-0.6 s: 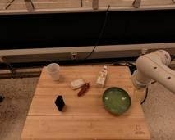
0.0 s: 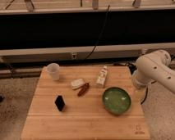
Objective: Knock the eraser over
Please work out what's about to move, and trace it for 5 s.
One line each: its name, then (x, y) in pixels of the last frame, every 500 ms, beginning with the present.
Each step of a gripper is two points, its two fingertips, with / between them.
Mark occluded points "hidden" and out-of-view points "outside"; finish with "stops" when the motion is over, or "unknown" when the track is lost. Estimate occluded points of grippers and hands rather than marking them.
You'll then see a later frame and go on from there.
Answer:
robot's right gripper: (134, 102)/(129, 82) (134, 102)/(129, 82) (134, 102)/(129, 83) (127, 102)/(121, 82) (119, 102)/(113, 83) (113, 104)/(107, 85) (106, 107)/(99, 88) (104, 110)/(96, 91) (99, 110)/(92, 95) (93, 105)/(91, 102) (90, 105)/(89, 103)

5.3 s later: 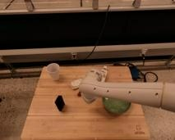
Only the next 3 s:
black eraser: (60, 103) (60, 103) (60, 103) (60, 103) (60, 103) (59, 103) (55, 102)
robot's right gripper: (87, 105)/(86, 103) (83, 105)/(82, 104) (78, 105)/(77, 104) (72, 104)/(71, 103) (68, 104)/(67, 103) (66, 104)/(65, 103) (63, 105)/(62, 104)

